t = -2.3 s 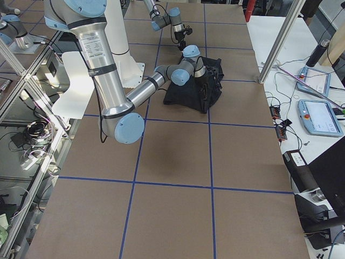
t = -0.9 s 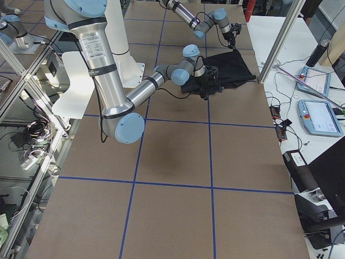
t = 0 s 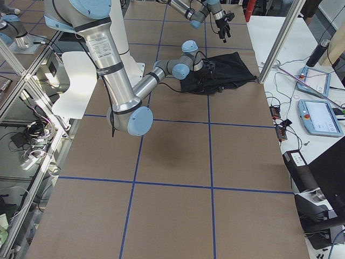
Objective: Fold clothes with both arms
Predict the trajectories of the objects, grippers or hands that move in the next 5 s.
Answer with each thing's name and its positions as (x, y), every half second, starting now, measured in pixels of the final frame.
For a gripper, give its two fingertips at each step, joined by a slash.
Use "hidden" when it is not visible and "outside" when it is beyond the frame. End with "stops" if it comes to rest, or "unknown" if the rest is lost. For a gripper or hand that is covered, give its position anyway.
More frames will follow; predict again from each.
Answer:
black shirt: (218, 73) (218, 73) (218, 73) (218, 73) (218, 73) (218, 73) (217, 74) (214, 75) (209, 76) (203, 77) (203, 77)
robot's left gripper: (229, 38)/(225, 43) (224, 35)/(219, 39) (220, 33)/(216, 37) (219, 33)/(214, 37) stops
robot's right gripper: (204, 83)/(203, 93) (203, 82)/(200, 92) (200, 83)/(196, 93) (196, 85)/(192, 92) (193, 86)/(190, 93) (193, 89)/(190, 94) (192, 91)/(192, 91) (192, 89)/(192, 90) (177, 88)/(177, 88) (172, 85)/(172, 86) (175, 78)/(174, 83)

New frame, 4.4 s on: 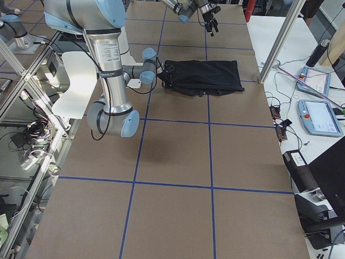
robot's left gripper: (217, 33)/(212, 37) (217, 33)/(212, 37) (216, 34)/(212, 38) (215, 34)/(211, 38) (215, 34)/(211, 38) (215, 34)/(210, 38) (215, 34)/(210, 38) (214, 34)/(210, 38) (213, 35)/(209, 38) (197, 41)/(194, 42) (174, 51)/(173, 52)
robot's right gripper: (172, 86)/(172, 86) (174, 80)/(173, 83) (180, 70)/(179, 80) (183, 73)/(183, 81) (183, 78)/(183, 80) (182, 78)/(182, 78) (180, 84)/(180, 84) (176, 91)/(176, 92) (184, 82)/(184, 89) (184, 78)/(183, 88) (179, 84)/(179, 96)

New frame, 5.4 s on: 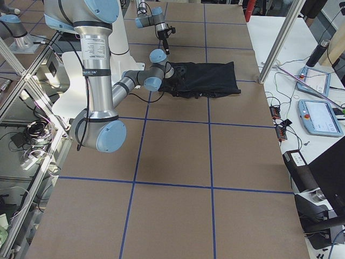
robot's left gripper: (167, 56)/(168, 56) (164, 62)/(166, 63) (164, 64)/(165, 64) (164, 64)/(165, 65) (164, 64)/(165, 65) (166, 64)/(166, 64) (165, 58)/(165, 58) stops
robot's right gripper: (179, 85)/(178, 96) (179, 84)/(179, 96) (179, 84)/(179, 96) (179, 84)/(179, 95) (179, 83)/(179, 95) (179, 81)/(179, 93) (177, 76)/(175, 87) (174, 74)/(170, 84) (177, 75)/(172, 85) (176, 79)/(172, 88) (176, 81)/(172, 90)

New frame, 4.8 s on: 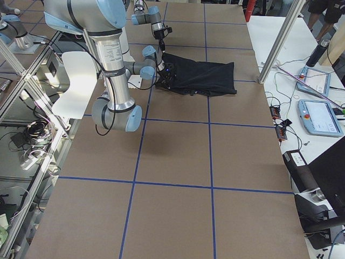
robot's right gripper: (176, 80)/(172, 90) (177, 82)/(172, 90) (176, 84)/(174, 89) (176, 85)/(175, 88) (176, 83)/(176, 83) (175, 82)/(175, 82) (177, 83)/(175, 87) (178, 82)/(175, 91) (179, 85)/(176, 92) (178, 87)/(176, 91) (178, 87)/(177, 87)

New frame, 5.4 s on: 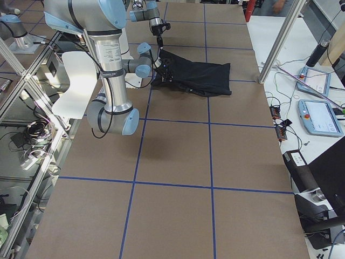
black shirt: (191, 75) (183, 72) (182, 71) (188, 73) (192, 74) (195, 75) (197, 76) (198, 77) stops
robot's left gripper: (162, 54)/(162, 54) (154, 44)/(154, 44) (157, 43)/(157, 43) (175, 46)/(175, 46) (192, 42)/(193, 42) (206, 48)/(206, 48) (213, 56)/(213, 56) (217, 61)/(218, 63) (210, 46)/(210, 50) (205, 41)/(203, 44) (205, 40)/(203, 44)
robot's right gripper: (174, 82)/(174, 83) (162, 74)/(162, 75) (168, 70)/(168, 71) (183, 72)/(183, 72) (191, 77)/(191, 77) (195, 80)/(195, 81) (200, 83)/(200, 83) (205, 85)/(204, 89) (210, 71)/(207, 81) (202, 64)/(199, 73) (200, 61)/(198, 68)

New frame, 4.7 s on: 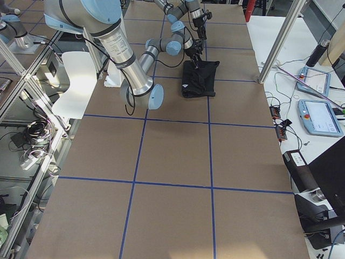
robot's left gripper: (205, 40)/(203, 44) (205, 40)/(203, 44) (205, 40)/(203, 44) (205, 40)/(203, 44) (205, 40)/(203, 44) (205, 40)/(203, 44) (204, 28)/(201, 33) (204, 4)/(200, 11) outside outside outside
robot's right gripper: (200, 62)/(198, 70) (200, 63)/(198, 69) (199, 71)/(198, 73) (205, 75)/(205, 75) (222, 81)/(222, 81) (227, 77)/(227, 78) (219, 80)/(219, 88) (205, 91)/(207, 102) (194, 122)/(199, 137) (170, 155)/(171, 174) (163, 166)/(162, 185)

